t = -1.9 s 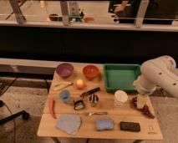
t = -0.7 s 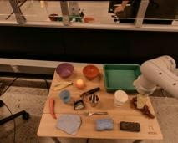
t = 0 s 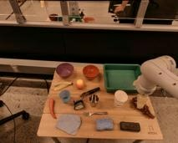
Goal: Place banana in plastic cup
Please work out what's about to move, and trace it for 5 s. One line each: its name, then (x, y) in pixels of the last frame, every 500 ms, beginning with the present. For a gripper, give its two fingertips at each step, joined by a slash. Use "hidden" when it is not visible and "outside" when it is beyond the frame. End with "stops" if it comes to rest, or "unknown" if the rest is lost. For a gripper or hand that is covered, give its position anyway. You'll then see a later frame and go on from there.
robot's right gripper: (140, 104)/(134, 84) (140, 104)/(134, 84) (139, 103)/(134, 83) (132, 99)/(127, 79) (121, 95)/(118, 76) (122, 95)/(119, 76) (114, 95)/(109, 76) (95, 93)/(91, 74) (91, 91)/(86, 73) (90, 91)/(86, 73) (81, 91)/(76, 73)

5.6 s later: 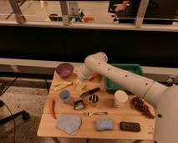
robot's right gripper: (77, 89)/(73, 72) (74, 88)/(70, 72) (71, 88)/(67, 72) (71, 88)/(67, 72) (65, 88)/(62, 72) (63, 86)/(60, 70) (63, 87)/(60, 71) (62, 88)/(59, 73) (60, 89)/(57, 74) (59, 91)/(55, 76) (58, 93)/(54, 79)

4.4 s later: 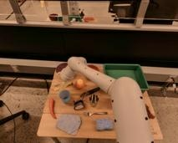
yellow banana: (63, 86) (63, 86) (63, 86) (63, 86) (63, 86) (63, 85) (62, 79) (62, 82) (60, 87) (58, 92) (57, 93)
robot's right gripper: (59, 90)/(55, 76) (58, 92)/(53, 78) (60, 93)/(55, 79) (61, 89)/(59, 82) (61, 87)/(60, 84) (61, 86)/(60, 82) (60, 80)/(59, 76) (61, 83)/(60, 79) (59, 89)/(58, 84) (58, 92)/(56, 88) (59, 94)/(57, 89)

